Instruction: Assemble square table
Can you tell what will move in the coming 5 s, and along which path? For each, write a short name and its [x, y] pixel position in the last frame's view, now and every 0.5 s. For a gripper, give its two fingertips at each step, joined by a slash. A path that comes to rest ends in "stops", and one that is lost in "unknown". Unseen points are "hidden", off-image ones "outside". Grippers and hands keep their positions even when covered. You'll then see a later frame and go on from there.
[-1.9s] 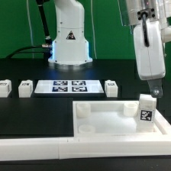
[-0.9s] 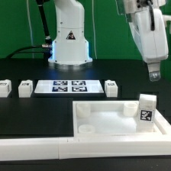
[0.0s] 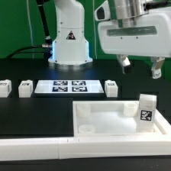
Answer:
white table leg: [111, 88] [111, 88] [111, 88] [111, 88] [111, 88] [111, 88] [111, 88] [111, 88] [111, 88] [111, 88] [111, 83]
gripper: [128, 74]/[151, 77] [123, 76]/[152, 77] [108, 81]/[137, 79] [103, 84]/[131, 80] [105, 84]/[132, 80] [102, 83]/[126, 82] [97, 86]/[121, 87] [104, 88]/[127, 88] [102, 89]/[125, 90] [108, 89]/[118, 90] [108, 89]/[118, 89]

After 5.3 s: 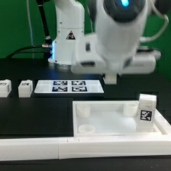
white table leg: [110, 76] [107, 65] [105, 55] [100, 66] [86, 73] [71, 81] [75, 90] [83, 99] [89, 107] [88, 112] [84, 113]
gripper: [105, 75]/[116, 75] [103, 65]/[114, 64] [98, 47]/[112, 46] [96, 54]/[110, 53] [75, 59]/[92, 60] [71, 67]/[87, 68] [63, 76]/[80, 77] [79, 88]/[94, 88] [81, 95]/[97, 95] [79, 101]/[95, 101] [74, 101]/[100, 101]

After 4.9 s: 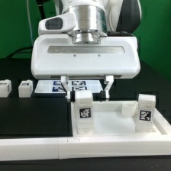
white table leg: [84, 113] [84, 113] [84, 113] [84, 113] [84, 113] [85, 113] [89, 112] [93, 111] [91, 112] stops
white square tabletop: [116, 119] [116, 119] [116, 119] [116, 119] [116, 119] [118, 119] [121, 119] stops
white table leg: [145, 114] [145, 114] [145, 114] [145, 114] [145, 114] [147, 114] [152, 114] stops
gripper: [74, 101]/[100, 101] [69, 101]/[105, 101] [65, 99]/[101, 97] [72, 104]/[109, 99] [64, 110]/[100, 105] [75, 109]/[94, 107] [80, 107]/[94, 108] [87, 105]/[95, 108] [92, 103]/[102, 110] [77, 104]/[107, 108] [75, 106]/[110, 106]

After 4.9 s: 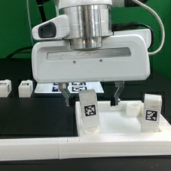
white table leg: [90, 111] [91, 111] [92, 111] [92, 112] [93, 112] [93, 112] [92, 112] [92, 112] [93, 113] stops
gripper: [75, 106]/[110, 105] [84, 106]/[99, 107] [83, 106]/[90, 109] [84, 105]/[85, 110] [82, 106]/[107, 109] [74, 108]/[109, 106] [80, 108]/[102, 107] [83, 108]/[97, 109] [88, 107]/[90, 112] [83, 106]/[100, 111] [76, 108]/[109, 109]

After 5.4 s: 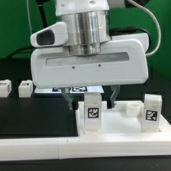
gripper: [79, 109]/[106, 108] [85, 108]/[99, 109] [90, 105]/[94, 111] [92, 103]/[98, 114] [81, 107]/[109, 111] [75, 109]/[110, 109] [85, 109]/[100, 110] [86, 108]/[94, 112] [87, 107]/[94, 112] [75, 107]/[104, 111] [74, 110]/[110, 107]

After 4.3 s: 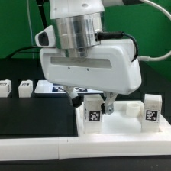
gripper: [78, 107]/[104, 112] [73, 110]/[108, 110] [80, 110]/[104, 108] [84, 108]/[99, 109] [84, 108]/[99, 109] [84, 108]/[99, 109] [84, 107]/[96, 110] [95, 105]/[94, 111] [92, 107]/[96, 116] [84, 107]/[106, 115] [75, 109]/[109, 112]

